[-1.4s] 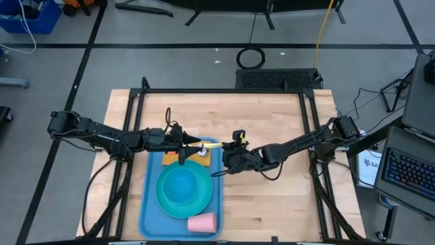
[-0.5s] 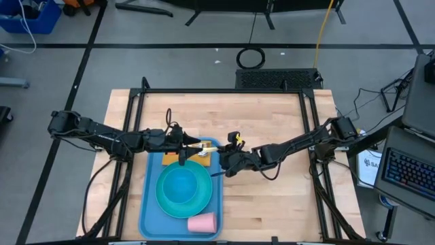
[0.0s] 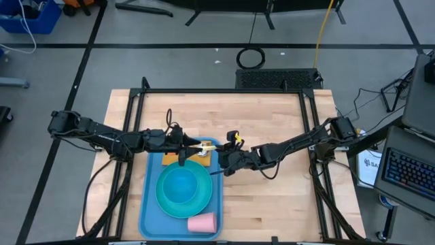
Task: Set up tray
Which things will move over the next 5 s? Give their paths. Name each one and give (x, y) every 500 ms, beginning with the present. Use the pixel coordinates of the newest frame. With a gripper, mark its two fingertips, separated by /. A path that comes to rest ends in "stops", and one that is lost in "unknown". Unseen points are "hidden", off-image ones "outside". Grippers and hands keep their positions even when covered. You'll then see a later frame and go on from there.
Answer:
knife with pale yellow handle: (198, 148) (198, 149) (198, 150) (198, 151) (198, 154) (197, 156) (199, 157) (200, 159) (201, 159) (203, 156) (205, 155)
robot's left gripper: (201, 142)/(203, 149) (202, 146)/(202, 147) (201, 146)/(202, 148) (201, 153)/(201, 155) (199, 156)/(198, 158) (196, 156)/(195, 158) (197, 158)/(197, 160) (200, 162)/(200, 163) (202, 159)/(202, 161) (203, 158)/(202, 159) (204, 156)/(203, 157)
robot's right gripper: (215, 148)/(216, 146) (215, 146)/(215, 146) (216, 146)/(216, 146) (218, 146)/(218, 146) (219, 144)/(219, 144) (224, 145)/(224, 145) (221, 153)/(220, 144) (220, 157)/(217, 146) (220, 156)/(218, 147) (218, 160)/(216, 151) (217, 161)/(215, 153)

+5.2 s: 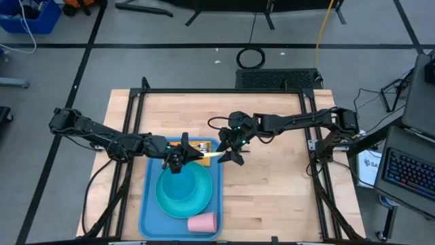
knife with pale yellow handle: (205, 155) (204, 155) (204, 156) (204, 155) (204, 154) (203, 151) (200, 144) (195, 144) (194, 144) stops
robot's left gripper: (204, 156)/(203, 158) (203, 157)/(203, 158) (204, 156)/(203, 158) (204, 155)/(203, 158) (205, 150)/(204, 156) (203, 143)/(203, 152) (199, 138)/(200, 148) (189, 138)/(191, 145) (182, 129)/(186, 133) (189, 135)/(191, 137) (190, 139)/(192, 140)
robot's right gripper: (217, 162)/(215, 154) (217, 161)/(215, 155) (216, 159)/(216, 157) (216, 159)/(216, 157) (217, 158)/(216, 157) (217, 156)/(216, 154) (215, 148)/(215, 146) (209, 148)/(209, 146) (209, 140)/(209, 138) (207, 138)/(207, 137) (205, 141)/(205, 139)

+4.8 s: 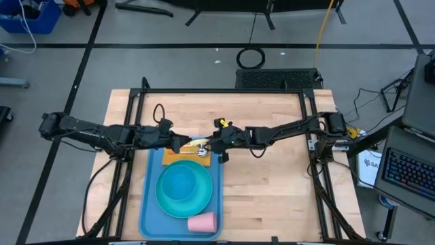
knife with pale yellow handle: (191, 144) (191, 143) (191, 143) (190, 143) (190, 144) (190, 144) (191, 147) (192, 150) (190, 155) (187, 160) (187, 160)
robot's left gripper: (189, 137)/(192, 139) (190, 140)/(193, 142) (194, 143)/(196, 145) (194, 142)/(195, 144) (193, 143)/(194, 144) (192, 144)/(193, 145) (190, 145)/(191, 146) (183, 148)/(184, 149) (175, 154)/(176, 155) (170, 159)/(171, 160) (168, 160)/(169, 162)
robot's right gripper: (205, 140)/(205, 138) (205, 140)/(204, 138) (203, 141)/(203, 139) (203, 141)/(203, 139) (203, 143)/(203, 141) (203, 143)/(203, 141) (203, 145)/(202, 139) (205, 133)/(205, 127) (218, 114)/(219, 108) (228, 104)/(231, 98) (229, 104)/(231, 98)

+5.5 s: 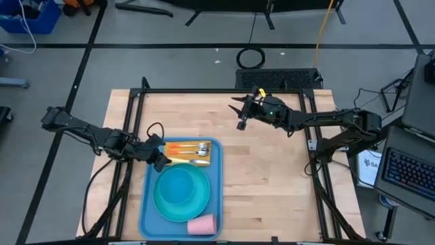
robot's left gripper: (170, 160)/(171, 161) (169, 158)/(170, 159) (167, 160)/(168, 161) (166, 161)/(167, 162) (165, 160)/(168, 162) (167, 156)/(169, 157) (169, 152)/(169, 152) (164, 132)/(164, 133) (165, 147)/(165, 147) (167, 165)/(167, 165) (167, 173)/(167, 173)
robot's right gripper: (228, 104)/(231, 98) (228, 104)/(231, 98) (228, 103)/(231, 97) (228, 103)/(230, 98) (225, 106)/(227, 100) (223, 112)/(225, 106) (225, 114)/(226, 108) (231, 100)/(233, 95) (226, 115)/(227, 110) (225, 118)/(226, 113) (225, 118)/(226, 113)

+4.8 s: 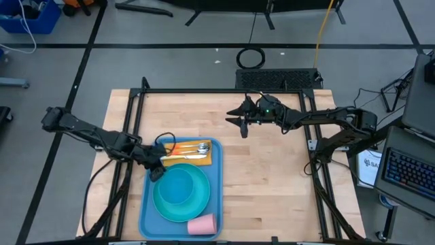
robot's left gripper: (166, 170)/(166, 170) (171, 175)/(171, 175) (180, 157)/(181, 159) (186, 150)/(187, 153) (187, 148)/(188, 151) (188, 151)/(188, 154) (186, 158)/(187, 161) stops
robot's right gripper: (225, 118)/(226, 113) (225, 119)/(226, 115) (226, 140)/(226, 136) (231, 180)/(231, 176) (227, 198)/(228, 194) (211, 222)/(213, 216) (212, 224)/(215, 219) (206, 230)/(208, 225) (208, 228)/(208, 227) (208, 229)/(208, 228) (213, 224)/(213, 224)

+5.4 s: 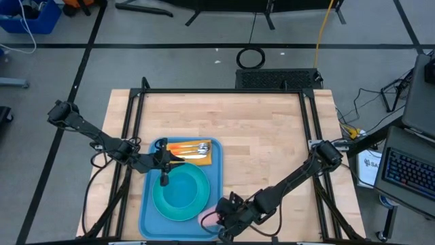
robot's right gripper: (217, 222)/(217, 222) (218, 222)/(218, 222) (222, 221)/(222, 221) (220, 223)/(220, 223) (226, 216)/(226, 216) (222, 221)/(221, 220) (222, 217)/(222, 217) (221, 214)/(221, 214) (219, 219)/(219, 219) (219, 220)/(219, 220) (220, 216)/(220, 216)

